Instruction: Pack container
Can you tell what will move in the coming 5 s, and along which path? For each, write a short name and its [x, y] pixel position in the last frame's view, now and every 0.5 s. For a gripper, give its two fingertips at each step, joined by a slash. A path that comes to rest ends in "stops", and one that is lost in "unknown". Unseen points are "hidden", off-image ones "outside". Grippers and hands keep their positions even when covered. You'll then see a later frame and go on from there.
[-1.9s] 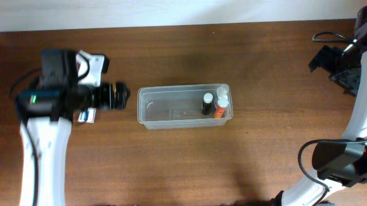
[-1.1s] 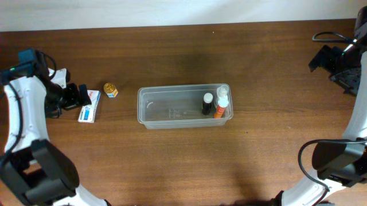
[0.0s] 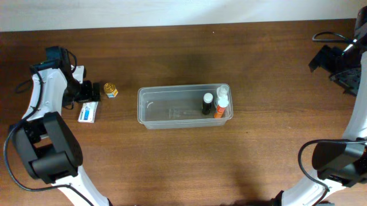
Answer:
white Panadol box: [89, 106] [89, 106] [90, 106] [82, 88] [90, 68] [159, 76] [168, 102] [171, 106] [173, 114] stops
robot's left gripper: [74, 104]/[100, 101] [82, 114]/[103, 111] [87, 114]/[99, 112] [80, 102]/[92, 100] [88, 74]/[101, 74] [153, 76]/[162, 85] [162, 101]/[168, 110] [167, 101]/[170, 110] [169, 101]/[173, 113] [170, 101]/[173, 114] [168, 84]/[175, 97]

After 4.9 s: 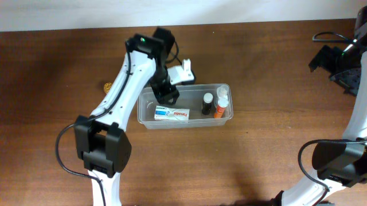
robot's left gripper: [169, 90]/[174, 103] [116, 65]/[140, 71] [102, 73]/[128, 73] [102, 95]/[126, 92] [104, 93]/[123, 91] [106, 94]/[119, 94] [106, 91]/[118, 92] [107, 92]/[117, 92] [109, 97]/[117, 98] [109, 98]/[118, 99] [107, 82]/[116, 82]

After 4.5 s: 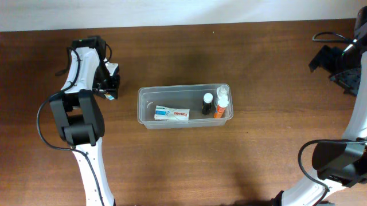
robot's left gripper: [109, 98]/[117, 98] [107, 82]/[117, 81] [125, 72]/[135, 73] [142, 92]/[151, 95] [152, 98]/[162, 100] [154, 104]/[163, 105] [153, 106]/[162, 107] stops

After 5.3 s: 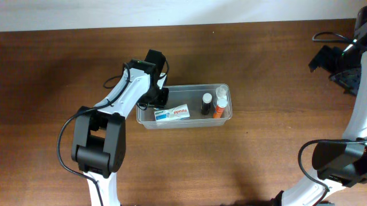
robot's left gripper: [152, 106]/[163, 108] [151, 107]/[162, 108] [141, 84]/[169, 87] [128, 101]/[161, 109] [112, 113]/[149, 124] [71, 113]/[110, 112] [79, 122]/[115, 122] [82, 124]/[117, 126] [92, 131]/[123, 131] stops

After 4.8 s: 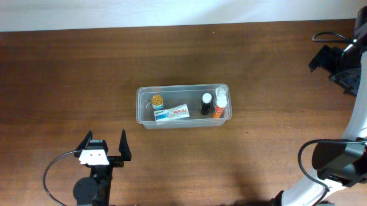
robot's right gripper: [313, 71]/[340, 90] [310, 70]/[338, 88] [279, 50]/[319, 58] [264, 75]/[296, 80] [271, 112]/[301, 113] [260, 121]/[290, 119] [256, 125]/[285, 124] stops

